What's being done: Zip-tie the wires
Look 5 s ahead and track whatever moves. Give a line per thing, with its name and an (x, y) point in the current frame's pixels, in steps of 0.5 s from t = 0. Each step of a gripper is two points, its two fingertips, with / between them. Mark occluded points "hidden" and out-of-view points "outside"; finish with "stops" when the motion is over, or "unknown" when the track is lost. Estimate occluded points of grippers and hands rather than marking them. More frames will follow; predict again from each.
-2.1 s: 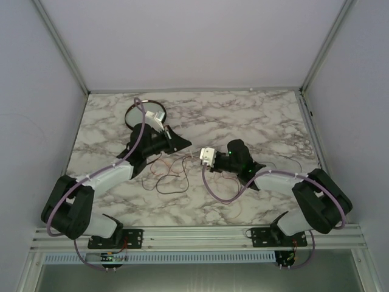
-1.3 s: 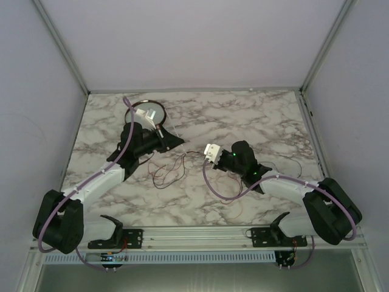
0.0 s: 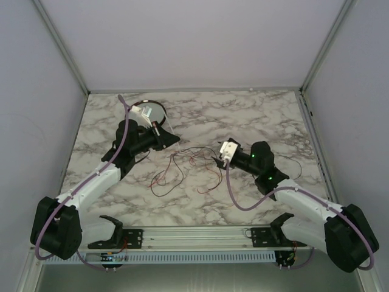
robot's right gripper: (211, 155)/(217, 143) (209, 148)/(212, 139) (206, 150)/(207, 145) (216, 145)/(216, 144) (233, 142)/(233, 141) (243, 139)/(244, 139) (249, 139)/(250, 139) (254, 139)/(255, 138) (245, 140)/(254, 136) (205, 149)/(208, 142) (183, 167)/(184, 163)

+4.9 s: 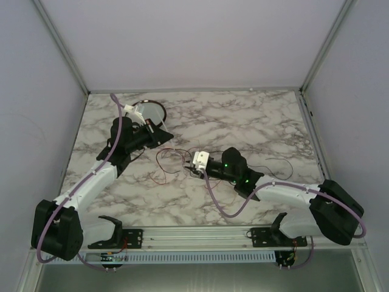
robot's right gripper: (184, 166)/(185, 162) (179, 168)/(181, 164) (180, 166)/(181, 162) (181, 166)/(183, 161) (182, 165)/(185, 159) (188, 168)/(191, 161) (187, 186)/(189, 179) (181, 182)/(183, 175) (183, 176)/(184, 175) (184, 175)/(185, 172) (185, 171)/(185, 170)

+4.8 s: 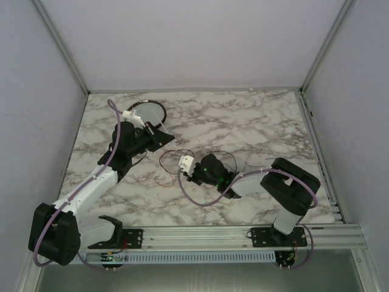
bundle of thin colored wires: (205, 165) (205, 165) (206, 167) (207, 167) (207, 167) (208, 165) (209, 161) (210, 158) stops
white zip tie: (167, 131) (167, 133) (168, 136) (171, 138) (173, 136) (174, 130) (173, 124) (173, 120) stops
robot's left gripper: (174, 137)/(174, 137) (173, 139)/(173, 139) (176, 142)/(176, 142) (180, 144)/(180, 144) (181, 146)/(181, 146) (182, 134)/(182, 134) (181, 125)/(181, 125) stops
robot's right gripper: (184, 172)/(185, 172) (185, 167)/(185, 166) (185, 166)/(185, 165) (184, 164)/(184, 163) (184, 163)/(186, 159) (189, 163)/(191, 157) (176, 169)/(179, 163) (160, 166)/(165, 157) (157, 161)/(164, 151) (156, 156)/(162, 149) (155, 155)/(159, 150)

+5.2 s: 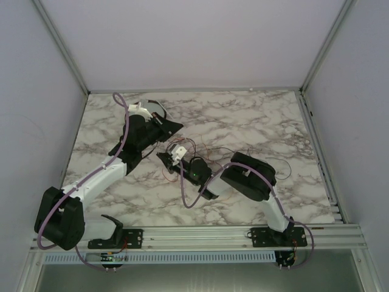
white zip tie: (173, 120) (177, 113) (178, 110) (177, 112) (175, 115) (174, 118) (173, 121) (173, 121) (174, 122) (173, 122) (170, 123)
robot's left gripper: (182, 125)/(182, 125) (185, 119)/(185, 119) (187, 115)/(187, 115) (184, 116)/(184, 116) (180, 119)/(180, 119) (179, 123)/(179, 123) (180, 125)/(180, 125) (180, 127)/(180, 127) (180, 127)/(180, 127) (181, 128)/(181, 128) (177, 128)/(177, 128)
robot's right gripper: (157, 153)/(157, 153) (158, 166)/(158, 166) (156, 180)/(156, 179) (156, 175)/(159, 164) (184, 165)/(191, 151) (199, 147)/(202, 142) (198, 150)/(201, 145) (193, 151)/(196, 144) (188, 154)/(190, 147) (192, 152)/(192, 152) (207, 149)/(207, 149)

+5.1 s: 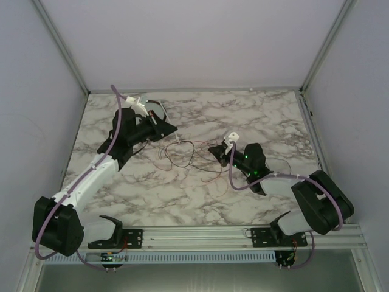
robot's right gripper: (209, 148)/(209, 148) (215, 146)/(215, 145) (212, 149)/(217, 144) (202, 132)/(206, 127) (181, 134)/(184, 129) (180, 137)/(183, 133) (178, 137)/(181, 133) (173, 138)/(174, 135) (174, 137)/(174, 137) (176, 137)/(176, 137) (176, 140)/(177, 140)

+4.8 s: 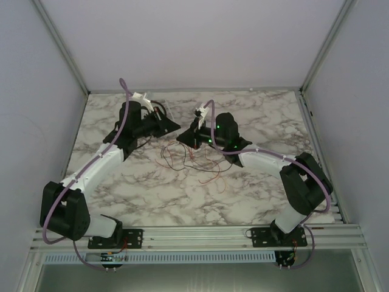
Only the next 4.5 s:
bundle of thin colored wires: (204, 160) (204, 161) (205, 163) (222, 155) (227, 155) (227, 156) (228, 158) (226, 159) (218, 163) (211, 167)
white zip tie: (173, 119) (174, 115) (180, 119) (211, 100) (214, 98) (206, 103) (199, 108) (197, 113) (195, 131) (194, 149)
robot's left gripper: (179, 125)/(179, 125) (179, 119)/(179, 119) (175, 113)/(180, 111) (157, 112)/(169, 112) (160, 112)/(171, 117) (165, 123)/(176, 135) (179, 143)/(188, 157) (196, 148)/(199, 152) (195, 150)/(195, 151) (180, 172)/(181, 172)
robot's right gripper: (176, 139)/(176, 139) (177, 142)/(177, 141) (180, 144)/(180, 144) (200, 129)/(201, 129) (233, 101)/(233, 101) (198, 140)/(199, 140) (198, 140)/(198, 140) (199, 139)/(199, 139) (196, 133)/(196, 132) (188, 138)/(191, 136)

